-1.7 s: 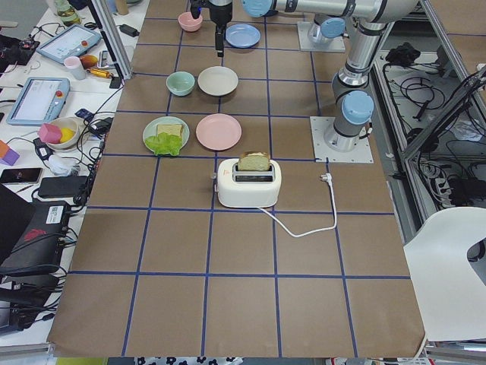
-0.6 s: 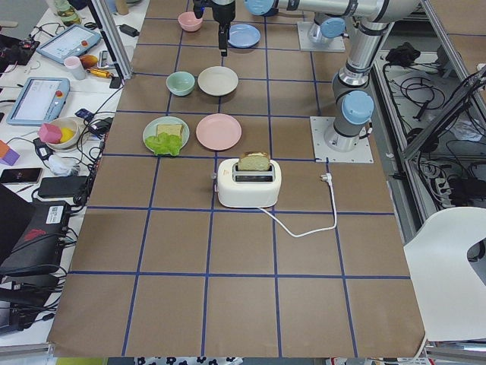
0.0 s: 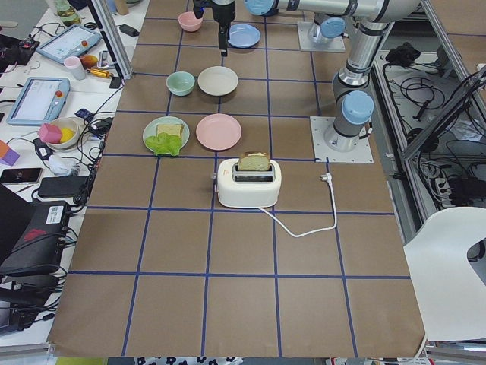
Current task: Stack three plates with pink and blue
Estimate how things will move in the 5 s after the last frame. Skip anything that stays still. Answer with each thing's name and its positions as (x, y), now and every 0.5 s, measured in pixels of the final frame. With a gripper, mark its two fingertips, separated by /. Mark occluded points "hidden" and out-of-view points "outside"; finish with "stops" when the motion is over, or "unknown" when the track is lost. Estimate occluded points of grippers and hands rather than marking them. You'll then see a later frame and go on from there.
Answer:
pink plate: (219, 132) (219, 132) (219, 132) (219, 132) (219, 132) (219, 132) (217, 130) (216, 129) (215, 128) (212, 94) (214, 79)
left gripper: (224, 56)/(224, 53) (225, 57)/(225, 54) (225, 59)/(225, 56) (224, 78)/(224, 74) (223, 96)/(223, 93) (222, 114)/(222, 110) (220, 113)/(220, 110) (219, 112)/(219, 109) (217, 111)/(217, 109) (213, 78)/(213, 76) (215, 63)/(215, 61)

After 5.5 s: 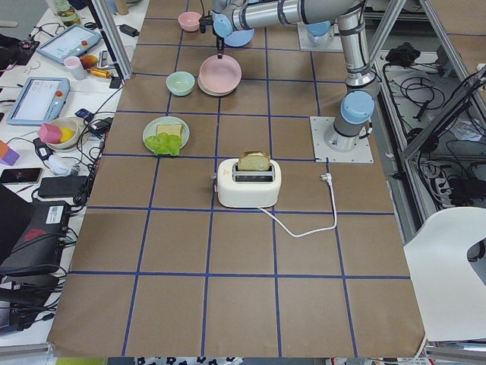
blue plate: (237, 33) (232, 31) (228, 29) (225, 34) (224, 45) (223, 56) (221, 64) (220, 71) (219, 78) stops
left gripper: (220, 59)/(220, 56) (217, 58)/(218, 55) (215, 57)/(215, 54) (216, 55)/(217, 52) (221, 52)/(221, 49) (226, 49)/(226, 46) (227, 49)/(222, 45) (227, 51)/(215, 45) (226, 52)/(208, 44) (226, 52)/(217, 46) (226, 52)/(226, 49)

